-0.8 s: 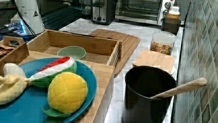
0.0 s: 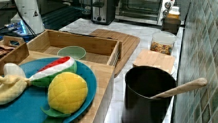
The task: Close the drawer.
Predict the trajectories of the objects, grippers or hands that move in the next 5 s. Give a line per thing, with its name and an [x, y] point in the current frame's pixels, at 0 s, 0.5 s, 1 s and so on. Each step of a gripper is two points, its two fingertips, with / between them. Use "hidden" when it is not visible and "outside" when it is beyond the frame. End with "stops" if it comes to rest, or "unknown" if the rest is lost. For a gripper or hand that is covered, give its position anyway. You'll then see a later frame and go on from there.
wooden drawer: [74, 51] [74, 51] [74, 51] [74, 51] [74, 51] [74, 51] [74, 51] [73, 52] [67, 59] [61, 67] hidden
robot gripper: outside outside outside [107, 12]/[109, 11] [103, 21]/[105, 19] [98, 31]/[99, 30] [93, 38]/[95, 37] [91, 39]/[93, 38] [87, 45]/[89, 44] [82, 53]/[84, 52] [78, 58]/[80, 56]

